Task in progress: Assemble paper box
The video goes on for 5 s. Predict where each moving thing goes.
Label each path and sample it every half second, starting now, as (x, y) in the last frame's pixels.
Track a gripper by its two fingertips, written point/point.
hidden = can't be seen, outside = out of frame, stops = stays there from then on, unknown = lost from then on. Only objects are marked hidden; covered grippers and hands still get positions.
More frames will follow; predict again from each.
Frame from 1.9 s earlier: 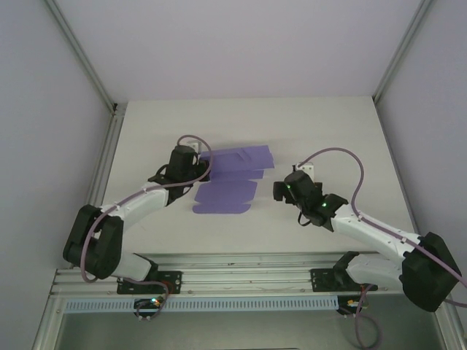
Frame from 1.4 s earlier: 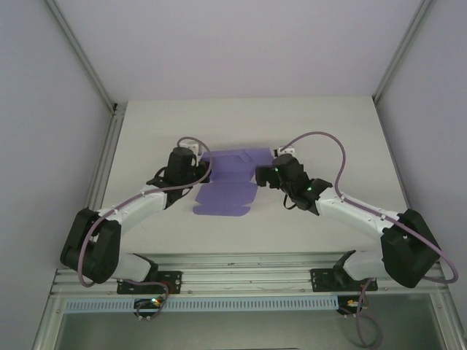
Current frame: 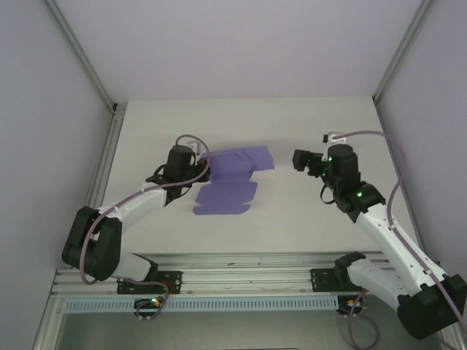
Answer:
robot's right gripper: (299, 150)/(327, 153) (270, 159)/(291, 158) (245, 177)/(261, 171) (239, 169)/(251, 162) (245, 162)/(251, 159) (256, 150)/(257, 149) (260, 147)/(262, 147) (252, 159)/(262, 155) (246, 161)/(263, 151) (281, 146)/(296, 140) (259, 160)/(267, 155)

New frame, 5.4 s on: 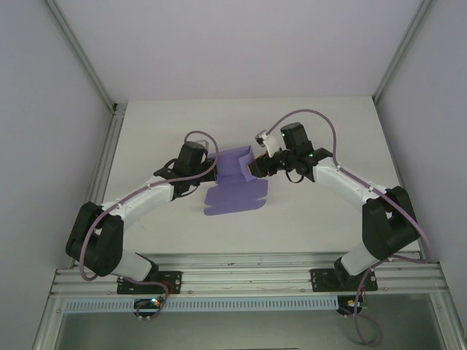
purple paper box: (235, 180) (238, 178) (240, 178) (239, 179) (238, 181) (239, 178) (244, 173) (249, 171) (247, 173) stops
robot's left gripper: (213, 165)/(214, 165) (214, 166)/(215, 166) (216, 165)/(217, 165) (217, 164)/(217, 164) (215, 165)/(215, 165) (215, 166)/(216, 165) (218, 165)/(219, 165) (222, 161)/(223, 161) (221, 165)/(221, 165) stops
robot's right gripper: (248, 166)/(255, 160) (245, 165)/(257, 157) (256, 155)/(258, 154) (253, 159)/(262, 155) (247, 167)/(258, 159) (251, 160)/(257, 156) (261, 150)/(263, 150) (268, 145)/(270, 145) (264, 153)/(267, 151) (257, 152)/(268, 148) (257, 153)/(265, 149)

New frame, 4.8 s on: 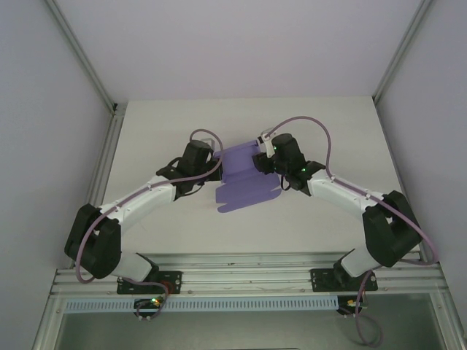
purple paper box: (245, 175) (248, 174) (249, 169) (248, 170) (245, 175) (237, 181) (222, 193) (226, 191) (232, 190) stops
robot's left gripper: (219, 164)/(219, 164) (219, 165)/(220, 165) (223, 161)/(223, 161) (223, 161)/(223, 161) (218, 163)/(218, 163) (216, 166)/(217, 166) (223, 165)/(223, 166) (235, 174)/(235, 174) (240, 171)/(240, 179) (243, 152)/(244, 178) (178, 116)/(205, 127)
robot's right gripper: (257, 154)/(268, 149) (260, 150)/(263, 149) (266, 142)/(268, 142) (264, 144)/(267, 143) (254, 154)/(273, 144) (268, 147)/(294, 139) (301, 166)/(330, 168) (310, 175)/(338, 179) (312, 175)/(341, 179) (312, 176)/(341, 179) (270, 176)/(294, 168)

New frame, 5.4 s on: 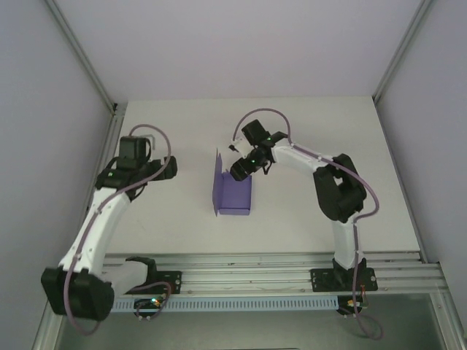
purple paper box: (231, 190) (233, 186) (235, 183) (236, 179) (236, 179) (237, 179) (239, 172) (243, 161) (243, 162) (241, 170) (240, 173)
robot's left gripper: (141, 165)/(169, 162) (141, 165)/(169, 161) (150, 165)/(177, 161) (182, 163)/(205, 171) (199, 157)/(212, 167) (209, 164)/(211, 166) (215, 158)/(215, 158) (223, 144)/(223, 144) (228, 152)/(228, 152) (218, 169)/(231, 170) (192, 166)/(219, 165)
robot's right gripper: (235, 174)/(247, 164) (241, 175)/(242, 174) (256, 192)/(260, 191) (255, 181)/(276, 177) (250, 159)/(265, 145) (255, 167)/(260, 162) (261, 156)/(263, 156) (263, 145)/(265, 145) (265, 153)/(267, 153) (265, 167)/(267, 167) (262, 176)/(270, 175)

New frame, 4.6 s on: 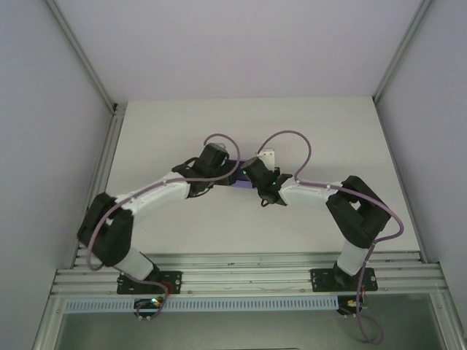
purple paper box: (240, 172) (240, 174) (239, 178) (242, 183) (243, 186) (244, 188) (243, 190) (243, 192) (241, 191) (240, 188) (251, 183)
robot's left gripper: (213, 168)/(232, 169) (189, 166)/(215, 162) (208, 147)/(229, 143) (224, 172)/(236, 170) (226, 172)/(238, 171) (226, 177)/(238, 176) (221, 179)/(234, 178) (225, 183)/(227, 183) (220, 182)/(221, 182) (219, 182)/(220, 181) (215, 154)/(232, 161)
robot's right gripper: (265, 169)/(267, 169) (261, 177)/(269, 176) (257, 183)/(270, 178) (266, 194)/(287, 187) (262, 182)/(289, 179) (258, 192)/(277, 192) (258, 192)/(274, 194) (258, 189)/(278, 192) (256, 181)/(272, 188) (245, 178)/(252, 183) (256, 173)/(261, 179)

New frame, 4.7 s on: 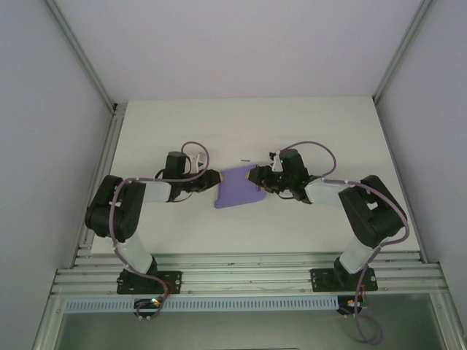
purple paper box: (240, 187) (258, 180) (259, 184) (258, 182) (253, 186) (240, 195) stops
robot's left gripper: (218, 178)/(223, 176) (236, 160)/(251, 185) (238, 169)/(247, 195) (241, 174)/(245, 188) (236, 180)/(239, 191) (226, 193)/(228, 202) (228, 193)/(229, 202) (228, 193)/(230, 202) (230, 191)/(232, 200) stops
robot's right gripper: (247, 176)/(253, 180) (267, 172)/(272, 180) (267, 176)/(270, 187) (266, 174)/(269, 186) (272, 164)/(281, 189) (275, 163)/(288, 163) (256, 177)/(266, 172) (261, 182)/(265, 179) (262, 179)/(262, 179) (261, 179)/(261, 179) (264, 186)/(264, 186)

